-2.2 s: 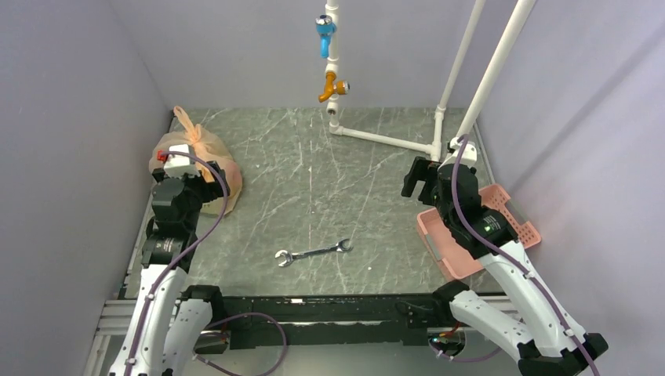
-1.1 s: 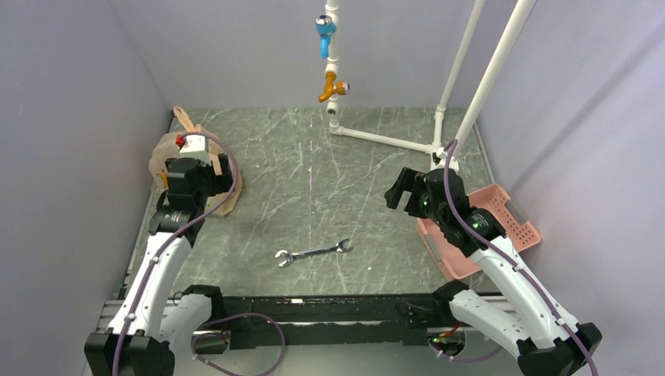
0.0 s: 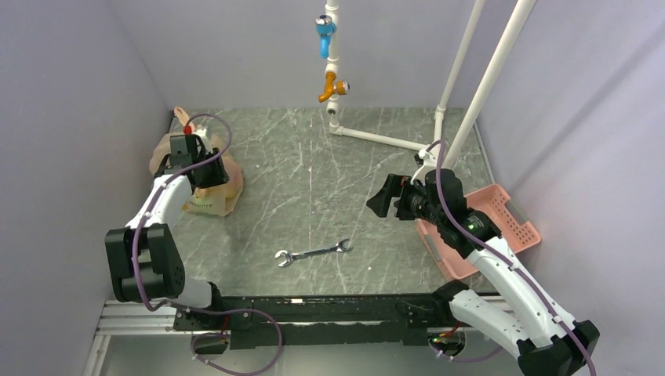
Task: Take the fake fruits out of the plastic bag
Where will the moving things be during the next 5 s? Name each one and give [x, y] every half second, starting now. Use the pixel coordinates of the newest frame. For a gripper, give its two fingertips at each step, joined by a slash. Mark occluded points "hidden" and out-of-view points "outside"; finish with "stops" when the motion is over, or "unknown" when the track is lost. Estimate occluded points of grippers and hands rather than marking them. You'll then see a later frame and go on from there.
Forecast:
translucent orange plastic bag: [199, 171] [218, 177] [265, 191] [272, 198] [271, 199] [270, 199] [269, 199] [271, 200] [275, 202] stops
robot's left gripper: [218, 180]/[229, 178] [251, 184]/[251, 184] [292, 197]/[292, 197] [288, 183]/[308, 202] [247, 162]/[275, 175] [244, 167]/[269, 177] [258, 171]/[266, 175] [268, 173]/[268, 173] [271, 174]/[271, 174] [268, 174]/[268, 174] [260, 172]/[260, 172]
robot's right gripper: [369, 202]/[394, 203] [366, 206]/[392, 208] [365, 207]/[391, 209] [359, 209]/[384, 210] [339, 218]/[363, 216] [315, 210]/[340, 204] [309, 206]/[335, 199] [307, 198]/[332, 192] [282, 196]/[305, 188] [289, 193]/[295, 191] [301, 189]/[301, 189]

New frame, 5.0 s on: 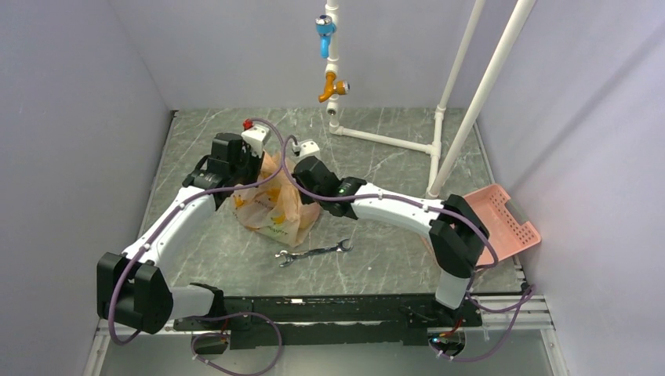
translucent orange plastic bag: [275, 203] [281, 197] [283, 196] [284, 197] [284, 197] [285, 198] [286, 201] stops
robot's left gripper: [258, 172]/[258, 172] [249, 170]/[249, 170] [255, 171]/[255, 171] [256, 172]/[256, 172] [257, 172]/[257, 172] [253, 172]/[253, 172] [245, 166]/[267, 174] [256, 163]/[281, 176] [267, 170]/[268, 170] stops
robot's right gripper: [303, 188]/[304, 188] [330, 188]/[331, 188] [299, 172]/[310, 168] [292, 178]/[309, 178] [297, 176]/[313, 176] [320, 181]/[320, 181] [321, 181]/[321, 181] [315, 195]/[316, 195] [324, 196]/[325, 196] [333, 189]/[343, 186] [300, 178]/[321, 173]

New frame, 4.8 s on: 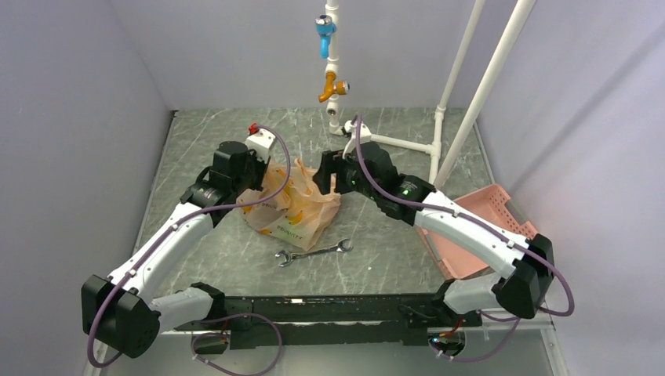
translucent orange plastic bag: [290, 203] [290, 203] [291, 204] [292, 207] [292, 203] [293, 204] [291, 202] [285, 185] [279, 146] [284, 156] [285, 170]
robot's left gripper: [264, 169]/[264, 169] [265, 170]/[265, 170] [267, 173]/[281, 179] [273, 203]/[295, 203] [259, 219]/[282, 214] [273, 212]/[294, 207] [290, 193]/[291, 193] [249, 145]/[249, 145] [214, 109]/[214, 109] [238, 183]/[238, 183] [239, 204]/[239, 204]
robot's right gripper: [314, 178]/[337, 172] [301, 179]/[320, 173] [308, 174]/[309, 174] [310, 178]/[311, 178] [311, 176]/[311, 176] [311, 181]/[311, 180] [314, 185]/[314, 185] [330, 129]/[331, 129] [340, 85]/[340, 85] [342, 175]/[343, 175] [347, 196]/[357, 193]

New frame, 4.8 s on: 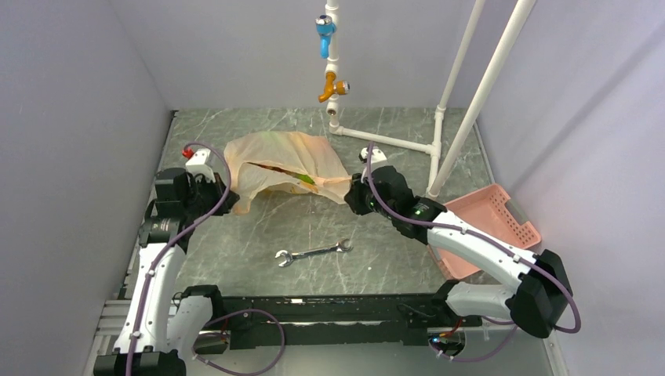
translucent orange plastic bag: [284, 167] [287, 176] [285, 183] [286, 187] [290, 192] [290, 195] [289, 192] [290, 190] [291, 195] stops
round green fake fruit: [304, 177] [305, 179] [282, 191] [274, 196] hidden [279, 198] hidden [274, 197] [274, 198] [274, 199] hidden
robot's left gripper: [238, 196]/[238, 196] [242, 220]/[242, 220] [242, 229]/[242, 229] [226, 219]/[243, 217] [255, 183]/[284, 196] [267, 169]/[292, 186] [275, 182]/[298, 201] [276, 184]/[278, 185] [278, 171]/[278, 171] [288, 184]/[288, 184] [286, 174]/[286, 174]
robot's right gripper: [345, 197]/[349, 196] [337, 169]/[360, 161] [286, 191]/[294, 186] [293, 210]/[297, 207] [307, 228]/[311, 226] [312, 221]/[316, 219] [313, 218]/[317, 217] [314, 220]/[317, 219] [335, 227]/[339, 226] [297, 227]/[304, 222] [267, 211]/[286, 200]

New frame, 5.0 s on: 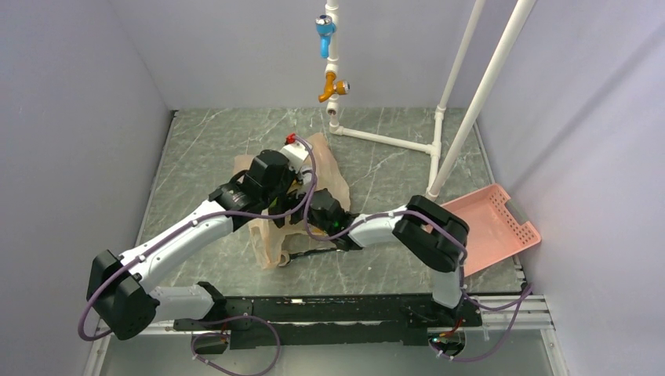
round green fake fruit: hidden hidden hidden hidden [285, 205] [299, 213] [377, 194] hidden [436, 227] [436, 230] hidden
robot's right gripper: [266, 209]/[285, 198] [264, 201]/[286, 192] [262, 197]/[280, 190] [262, 194]/[280, 188] [275, 205]/[292, 198] [289, 218]/[303, 209] [370, 180]/[390, 183] [443, 203]/[459, 222] [441, 216]/[455, 235] [435, 214]/[452, 237] [417, 188]/[443, 207]

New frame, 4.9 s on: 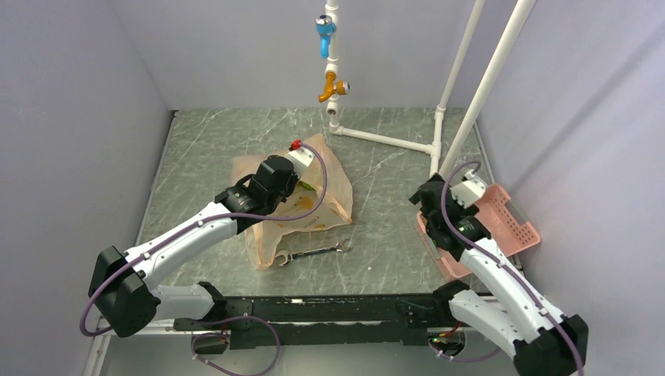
robot's right gripper: [423, 193]/[448, 213] [332, 219]/[354, 210] [285, 221]/[303, 209] [293, 224]/[312, 213] [336, 223]/[358, 209] [284, 248]/[294, 236] [297, 196]/[318, 189] [304, 182]/[329, 179] [306, 172]/[328, 173] [307, 171]/[328, 174] [310, 183]/[327, 180]

